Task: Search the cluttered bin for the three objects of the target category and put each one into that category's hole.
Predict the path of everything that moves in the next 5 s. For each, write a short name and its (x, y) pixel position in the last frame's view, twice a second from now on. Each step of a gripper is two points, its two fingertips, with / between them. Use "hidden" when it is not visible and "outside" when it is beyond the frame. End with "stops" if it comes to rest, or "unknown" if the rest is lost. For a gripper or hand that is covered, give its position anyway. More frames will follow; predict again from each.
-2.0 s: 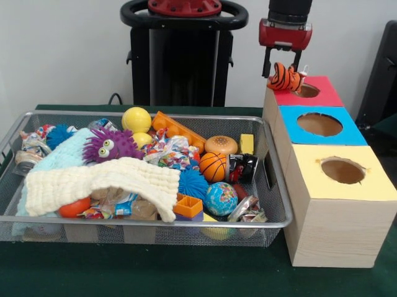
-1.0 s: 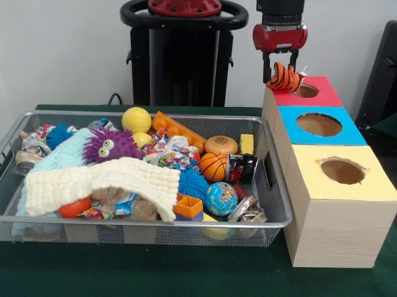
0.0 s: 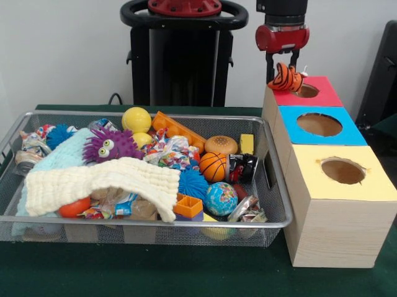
gripper: (285, 79)/(271, 82) (286, 79)/(272, 82) (287, 79)/(273, 82) (287, 80)/(274, 82) (287, 79)/(274, 82) (272, 82)/(254, 84) (249, 76)/(227, 77) (224, 81)/(203, 80) (189, 81)/(171, 78) (173, 82)/(155, 78) (172, 90)/(153, 87)

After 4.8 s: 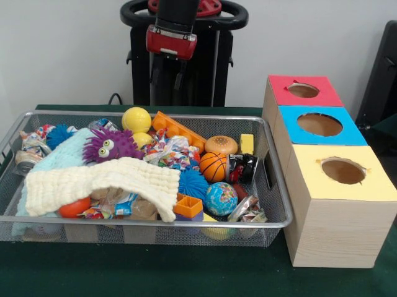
gripper: (172, 85)/(154, 82) (168, 91)/(149, 88) (154, 91)/(136, 88) (156, 97)/(137, 96) (161, 106)/(142, 106) (166, 111)/(148, 112) (164, 113)/(146, 111) (141, 109)/(124, 104) (118, 83)/(103, 76) (119, 97)/(102, 92) (120, 117)/(101, 114)

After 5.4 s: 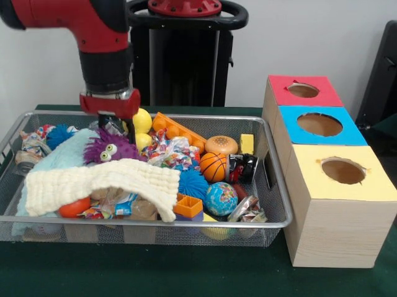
purple spiky monster toy: (114, 152) (121, 166) (118, 171) hidden (125, 176) (136, 167) (151, 167) (172, 172) (208, 180) (237, 177) (234, 179)
cream knitted cloth: (104, 184) (107, 189) (108, 191) (112, 192) (115, 193) (123, 195) (131, 199) (143, 205) (165, 215) (170, 220) (170, 220)
colorful dotted plastic wrapper: (171, 153) (173, 155) (175, 160) (178, 165) (181, 166) (190, 170) (204, 177) (223, 184) (254, 187) (279, 183) (278, 183)
smooth orange ball: (74, 204) (72, 204) (63, 204) (54, 204) (54, 203) (56, 203) stops
smooth yellow ball: (140, 145) hidden hidden hidden hidden hidden hidden (125, 169) stops
gripper: (127, 145)/(107, 143) (144, 179)/(124, 177) (139, 194)/(118, 191) (128, 202)/(127, 202) (132, 187)/(132, 186) (144, 177)/(144, 177) (158, 174)/(157, 174) (182, 177)/(182, 177) (212, 180)/(211, 180) (247, 181)/(246, 181) (239, 185)/(239, 185)

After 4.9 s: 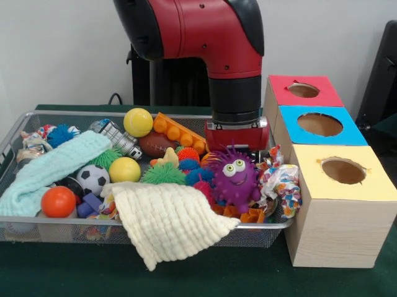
purple spiky monster toy: (235, 179) (224, 174) (194, 142) (159, 118) (131, 169) (97, 182) stops
colorful dotted plastic wrapper: (279, 183) (272, 181) (247, 165) (200, 134) (190, 147) (186, 148) stops
smooth orange ball: (58, 202) (58, 202) (58, 202) (58, 202) (54, 203) (49, 203) (54, 203) stops
gripper: (240, 185)/(239, 185) (229, 185)/(229, 185) (198, 148)/(198, 148) (167, 95)/(163, 94) (175, 95)/(153, 91) (164, 95)/(142, 91) (152, 95)/(128, 92) (142, 105)/(117, 101) (125, 121)/(102, 117) (95, 130)/(75, 125) (79, 147)/(61, 141)

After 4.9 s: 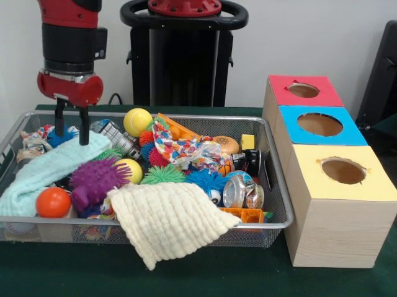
purple spiky monster toy: (97, 182) (99, 195) (91, 200) (91, 204) (91, 203) (92, 199) (88, 198) stops
cream knitted cloth: (170, 220) (171, 220) (172, 219) (182, 218) stops
light blue cloth: (50, 170) (47, 174) (42, 175) (41, 175) (40, 173) (40, 168) (39, 165) (38, 167) (42, 166) stops
smooth orange ball: (53, 203) (53, 203) (42, 203) (46, 203) (43, 202) stops
gripper: (80, 142)/(62, 137) (86, 192)/(67, 186) (72, 212)/(53, 205) (70, 225)/(51, 219) (71, 223)/(53, 217) (83, 199)/(64, 194) (89, 179)/(69, 176) (103, 178)/(82, 175) (118, 157)/(97, 155) (121, 121)/(100, 119) (106, 97)/(83, 92)

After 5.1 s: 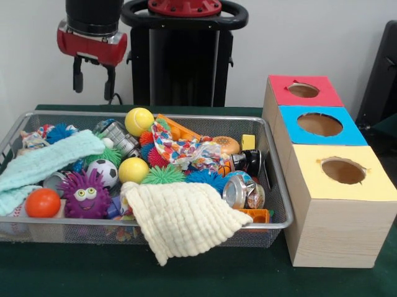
light blue cloth: (43, 165) (43, 165) (43, 165) (43, 166) (41, 169) (33, 172) (19, 169) (16, 171) (15, 171) (21, 170) (30, 169)
smooth orange ball: (43, 204) (43, 204) (43, 204) (43, 204) (43, 204) (42, 203) (39, 203) (50, 203) (45, 203) (46, 203) (53, 204)
yellow tennis ball: (140, 122) (140, 122) (140, 122) (140, 122) (139, 122) (135, 124) (125, 131) stops
gripper: (103, 97)/(80, 92) (86, 114)/(65, 108) (78, 126)/(58, 121) (81, 139)/(63, 134) (85, 155)/(67, 150) (79, 177)/(61, 171) (56, 202)/(36, 197) (38, 211)/(37, 210) (37, 211)/(37, 210) (45, 202)/(44, 201) (75, 175)/(74, 175)

